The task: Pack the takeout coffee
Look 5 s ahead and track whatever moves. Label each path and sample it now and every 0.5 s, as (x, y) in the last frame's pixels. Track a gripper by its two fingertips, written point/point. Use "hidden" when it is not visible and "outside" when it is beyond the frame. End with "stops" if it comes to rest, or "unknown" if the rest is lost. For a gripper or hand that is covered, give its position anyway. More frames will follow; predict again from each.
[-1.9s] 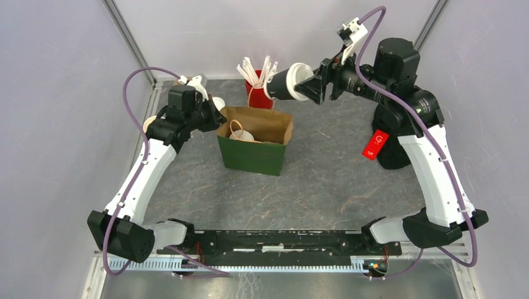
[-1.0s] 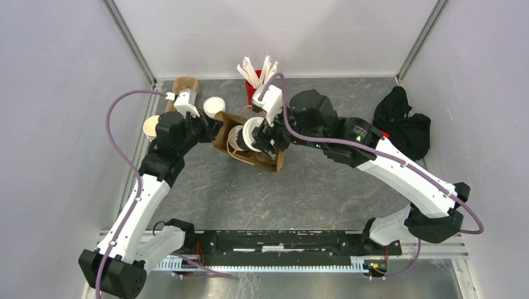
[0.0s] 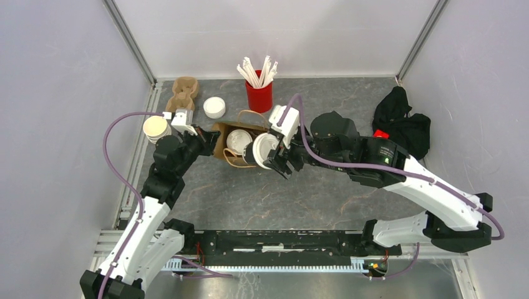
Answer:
white-lidded coffee cup: (239, 141) (241, 142) (243, 144) (242, 149) (239, 149) stops
robot's left gripper: (219, 131)/(219, 131) (221, 135)/(221, 135) (222, 139)/(222, 139) (219, 144)/(219, 144) (218, 145)/(218, 145) (220, 147)/(220, 147) (220, 149)/(220, 149) (222, 150)/(222, 150) stops
robot's right gripper: (263, 161)/(274, 138) (259, 163)/(267, 140) (255, 171)/(259, 149) (262, 176)/(262, 156) (263, 165)/(262, 145) (262, 165)/(260, 145) (266, 165)/(265, 145) (270, 163)/(269, 143) (269, 163)/(270, 143) (269, 158)/(269, 139) (269, 157)/(269, 138)

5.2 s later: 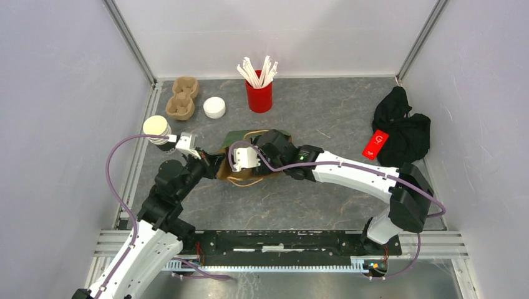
robot's left gripper: (225, 154)/(225, 154) (225, 154)/(225, 154) (224, 155)/(224, 155) (223, 155)/(223, 155) (223, 154)/(223, 154) (223, 155)/(223, 155) (223, 155)/(223, 155) (224, 155)/(224, 155) (225, 156)/(225, 156) (228, 166)/(228, 166) (227, 167)/(227, 167)
robot's right gripper: (268, 157)/(267, 139) (266, 155)/(266, 136) (265, 153)/(266, 134) (262, 152)/(263, 132) (258, 160)/(256, 141) (261, 152)/(259, 133) (259, 150)/(257, 132) (258, 149)/(255, 131) (257, 149)/(255, 131) (265, 161)/(263, 142) (266, 161)/(264, 143)

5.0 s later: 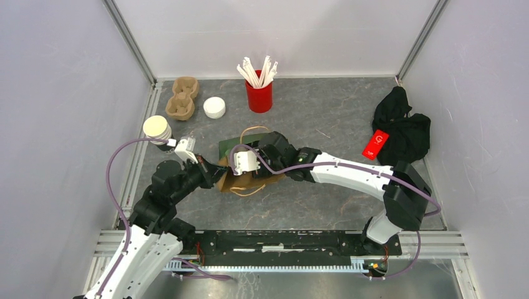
green paper bag: (250, 162) (252, 159) (254, 157) (250, 155) (248, 154) (251, 155) (255, 156) (248, 153) (239, 150) stops
black coffee cup with white lid: hidden hidden hidden hidden (267, 165) (270, 166) (271, 159) (262, 154) (249, 150) stops
white-lidded coffee cup: hidden hidden (239, 162) (236, 163) (235, 164) (240, 165) (243, 160) (235, 160) (224, 161) stops
robot's left gripper: (227, 167)/(227, 167) (228, 163)/(228, 163) (227, 159)/(227, 159) (218, 155)/(218, 155) (218, 151)/(218, 151) (221, 148)/(221, 148) (223, 146)/(223, 146) (222, 147)/(222, 147) (205, 155)/(205, 155) stops
robot's right gripper: (266, 161)/(264, 143) (265, 162)/(265, 143) (267, 170)/(269, 152) (263, 170)/(265, 153) (263, 172)/(267, 149) (256, 170)/(262, 146) (251, 148)/(265, 122) (293, 112)/(319, 95) (287, 81)/(307, 77) (269, 86)/(278, 87) (267, 80)/(274, 81)

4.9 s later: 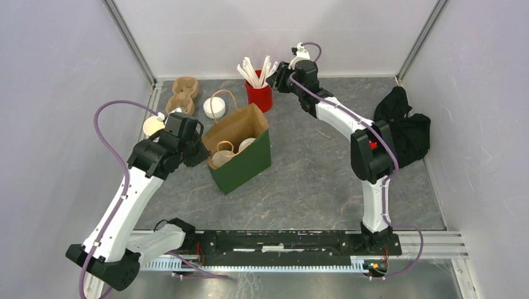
white wrapped straw: (269, 78) (269, 78) (268, 81) (283, 66) (289, 82) (257, 132) (250, 144) hidden hidden hidden hidden
robot's right gripper: (267, 80)/(274, 80) (267, 78)/(271, 79) (270, 73)/(270, 73) (286, 41)/(286, 41) (310, 59)/(310, 59) (258, 117)/(258, 117) (256, 120)/(262, 115) (277, 72)/(286, 70) (282, 70)/(284, 70) (279, 69)/(282, 69) (275, 69)/(278, 70)

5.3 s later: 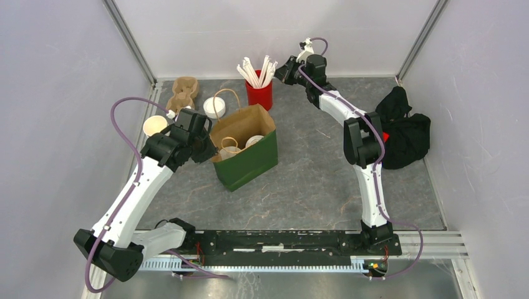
green paper bag: (244, 147) (244, 147) (244, 147) (244, 147) (245, 147) (246, 147) (245, 147) (245, 146) (249, 142) (298, 120) (319, 111)
white wrapped straw: (266, 77) (268, 76) (270, 65) (275, 63) (263, 91) hidden hidden hidden hidden hidden hidden
robot's left gripper: (216, 152)/(216, 152) (216, 152)/(216, 152) (216, 153)/(216, 153) (217, 153)/(217, 153) (218, 152)/(218, 152) (218, 151)/(218, 151) (215, 152)/(218, 150) (202, 152)/(218, 144) (194, 144)/(210, 136) (196, 143)/(213, 135) (197, 135)/(214, 128)
robot's right gripper: (272, 73)/(273, 73) (274, 70)/(274, 70) (278, 49)/(278, 49) (315, 21)/(315, 21) (272, 75)/(272, 75) (235, 122)/(239, 119) (261, 106)/(274, 97) (262, 113)/(273, 105) (272, 111)/(272, 111) (336, 93)/(336, 93) (349, 93)/(365, 91)

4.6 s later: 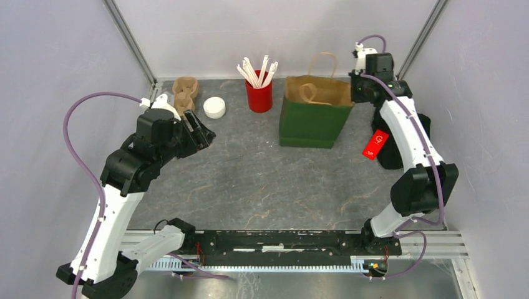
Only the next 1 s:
robot's left gripper: (196, 142)/(213, 134) (196, 132)/(214, 126) (176, 105)/(197, 102)
robot's right gripper: (351, 96)/(351, 96) (352, 83)/(372, 81) (364, 106)/(392, 95)

